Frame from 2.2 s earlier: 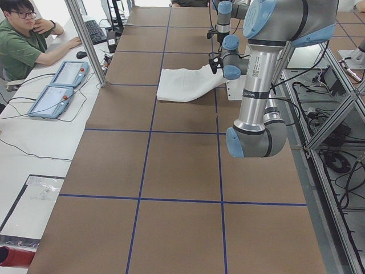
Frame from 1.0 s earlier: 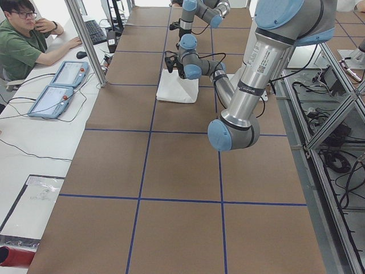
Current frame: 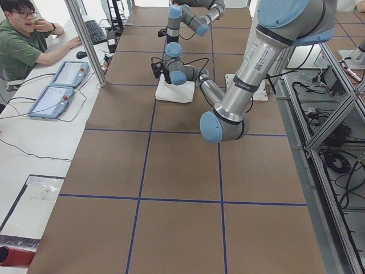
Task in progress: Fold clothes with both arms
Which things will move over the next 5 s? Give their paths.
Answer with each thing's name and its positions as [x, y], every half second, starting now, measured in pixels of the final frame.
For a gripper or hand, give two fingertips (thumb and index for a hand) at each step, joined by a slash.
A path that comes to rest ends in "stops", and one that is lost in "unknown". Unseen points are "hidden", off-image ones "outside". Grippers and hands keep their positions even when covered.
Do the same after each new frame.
robot's left gripper: [166, 82]/[166, 81] [165, 82]/[164, 81] [158, 87]/[154, 77] [154, 95]/[151, 82] [148, 102]/[147, 89] stops
robot's right gripper: [171, 62]/[172, 62] [171, 62]/[172, 62] [166, 59]/[171, 56] [168, 62]/[174, 57] [172, 70]/[176, 64] [165, 70]/[169, 64] [165, 74]/[168, 69] [167, 73]/[169, 70] [166, 69]/[168, 67] stops

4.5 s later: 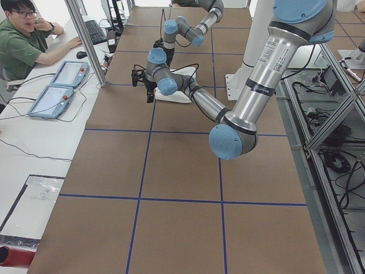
robot's left gripper: [149, 102]/[148, 89] [149, 102]/[148, 89] [148, 102]/[148, 89] [148, 100]/[148, 87] [149, 97]/[148, 84] [146, 97]/[146, 84] [149, 91]/[150, 80] [150, 88]/[150, 80] [152, 89]/[153, 83] [149, 86]/[149, 86] [142, 89]/[142, 89]
robot's right gripper: [167, 70]/[169, 68] [167, 69]/[167, 69] [166, 62]/[166, 61] [166, 59]/[166, 58] [159, 56]/[164, 51] [154, 50]/[160, 44] [153, 42]/[157, 37] stops

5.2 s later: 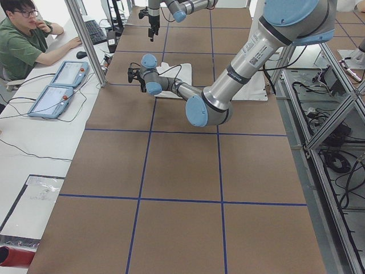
white cloth: [173, 81] [173, 81] [173, 81] [172, 82] [171, 82] [170, 83] [168, 83] stops
human hand on the left: [37, 23]/[33, 21] [37, 23]/[33, 21] [37, 23]/[33, 21] [38, 24]/[33, 23] [38, 25]/[33, 24] [38, 25]/[32, 25] [38, 25]/[32, 25] [38, 24]/[32, 24] [38, 23]/[33, 23] [41, 21]/[35, 19] [44, 18]/[38, 16]
robot's left gripper: [142, 89]/[142, 89] [147, 91]/[147, 82] [151, 91]/[152, 82] [152, 88]/[152, 88] [149, 89]/[149, 89] [145, 94]/[145, 94] [142, 97]/[142, 96] [136, 113]/[138, 101] [136, 141]/[141, 126] [141, 176]/[148, 159] [140, 193]/[147, 175]
robot's right gripper: [153, 41]/[157, 35] [153, 42]/[158, 36] [153, 42]/[158, 36] [153, 42]/[158, 36] [154, 42]/[158, 36] [154, 42]/[159, 36] [155, 42]/[159, 36] [155, 34]/[158, 28] [161, 20]/[162, 14] [172, 12]/[171, 7] [175, 9]/[174, 4]

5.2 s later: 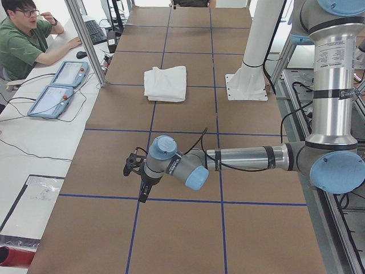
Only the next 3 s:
human hand on the left: [44, 17]/[39, 15] [43, 15]/[38, 12] [42, 13]/[36, 9] [42, 13]/[37, 8] [42, 17]/[38, 13] [42, 27]/[38, 24] [41, 36]/[38, 34]
human hand on the right: [76, 38]/[83, 39] [76, 38]/[83, 39] [76, 38]/[83, 39] [76, 38]/[83, 39] [69, 39]/[76, 39] [55, 40]/[60, 40] [40, 41]/[44, 41]
robot's left gripper: [141, 198]/[148, 179] [145, 200]/[152, 182] [148, 205]/[156, 185] [150, 204]/[158, 184] [150, 202]/[157, 182] stops
robot's right gripper: [175, 9]/[175, 5] [178, 11]/[178, 6] [182, 10]/[183, 6] [186, 9]/[187, 5] [184, 5]/[185, 2] stops

